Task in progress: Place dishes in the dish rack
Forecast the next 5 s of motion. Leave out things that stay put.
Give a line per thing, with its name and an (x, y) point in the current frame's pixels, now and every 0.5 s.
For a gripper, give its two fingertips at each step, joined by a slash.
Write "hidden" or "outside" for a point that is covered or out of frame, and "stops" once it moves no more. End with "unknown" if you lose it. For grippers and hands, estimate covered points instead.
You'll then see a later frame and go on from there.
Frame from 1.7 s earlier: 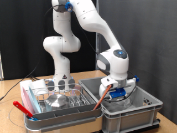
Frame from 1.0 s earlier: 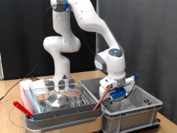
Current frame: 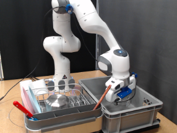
clear wine glass: (117, 104) (117, 104) (117, 103) (116, 103) (116, 102) (115, 102) (115, 102) stops
gripper: (114, 102)/(125, 97) (116, 104)/(126, 97) (116, 105)/(125, 98) (115, 105)/(125, 99) (113, 107)/(123, 101) (118, 101)/(128, 93) (116, 101)/(124, 94) (113, 106)/(122, 101) (116, 108)/(125, 101) (117, 106)/(127, 99) (115, 105)/(125, 99)

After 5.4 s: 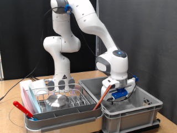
clear wine glass: (115, 100) (115, 100) (115, 100) (116, 98) (119, 89) (123, 79) (121, 76) (119, 75) (118, 72) (120, 70) (117, 69)
gripper: (114, 103)/(125, 98) (112, 103)/(124, 99) (114, 103)/(123, 100) (118, 103)/(120, 102) (119, 101)/(121, 100) (125, 93)/(126, 92) (127, 83)/(129, 81) (125, 81)/(126, 80) (128, 76)/(128, 75) (127, 71)/(127, 70) (128, 67)/(128, 66)

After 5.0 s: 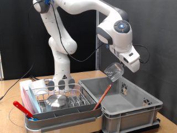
clear wine glass: (117, 69) (118, 68) (116, 64) (114, 60) (112, 57) (104, 56) (91, 54) (87, 53) (79, 52) (72, 53) (67, 53)
gripper: (128, 67)/(128, 66) (124, 65)/(123, 64) (122, 61)/(120, 60) (118, 57)/(117, 57) (114, 51)/(112, 51) (112, 49)/(110, 49) (100, 47)/(98, 47) (88, 45)/(87, 45) (86, 46)/(84, 46) (77, 44)/(75, 44) (71, 45)/(69, 45)

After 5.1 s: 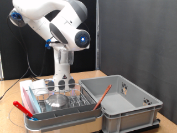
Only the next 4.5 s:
clear wine glass: (67, 53) (64, 53) (63, 55) (62, 60) (62, 65) (62, 70) (61, 74) (61, 78) (61, 80) (61, 83)
gripper: (69, 45)/(68, 45) (66, 45)/(64, 45) (65, 46)/(63, 45) (64, 50)/(62, 50) (64, 54)/(62, 54) (64, 59)/(62, 59) (63, 63)/(62, 63) (63, 68)/(61, 68) (63, 71)/(60, 70) (68, 73)/(55, 71)

